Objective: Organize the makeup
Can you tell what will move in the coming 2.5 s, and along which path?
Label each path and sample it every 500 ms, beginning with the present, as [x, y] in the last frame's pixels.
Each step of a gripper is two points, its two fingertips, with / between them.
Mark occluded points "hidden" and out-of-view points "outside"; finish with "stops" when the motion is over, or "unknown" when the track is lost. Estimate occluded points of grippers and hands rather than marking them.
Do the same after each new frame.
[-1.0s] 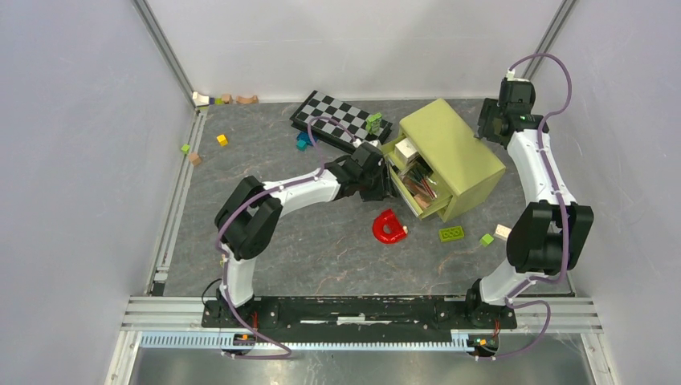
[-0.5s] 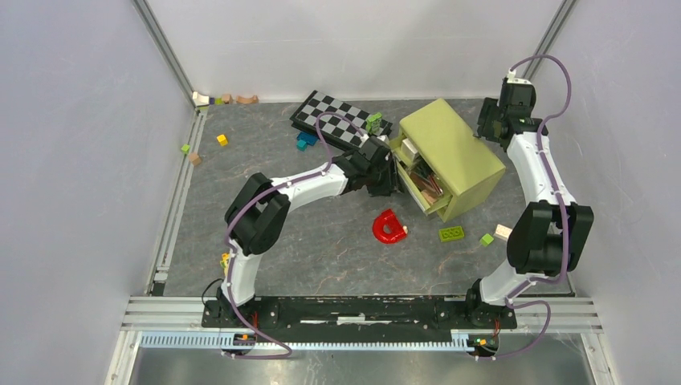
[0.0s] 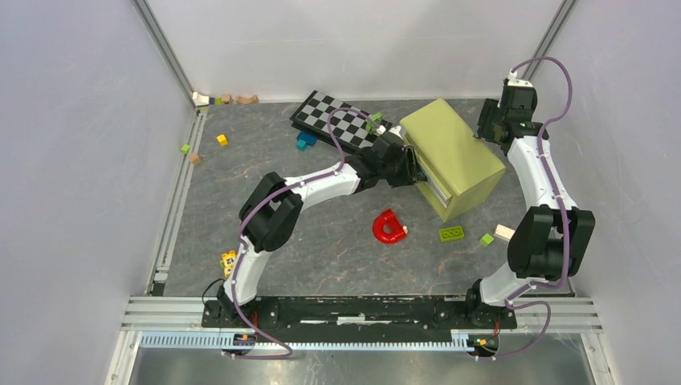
robot's left gripper: [415, 182]/[426, 180] [422, 180]/[433, 178] [393, 184]/[406, 183] [330, 192]/[350, 191] [294, 198]/[322, 196] [246, 175]/[281, 167]
robot's right gripper: [479, 132]/[499, 136] [479, 133]/[499, 137] [491, 130]/[513, 136] [472, 125]/[494, 128] [438, 147]/[458, 147] [456, 149]/[486, 149]

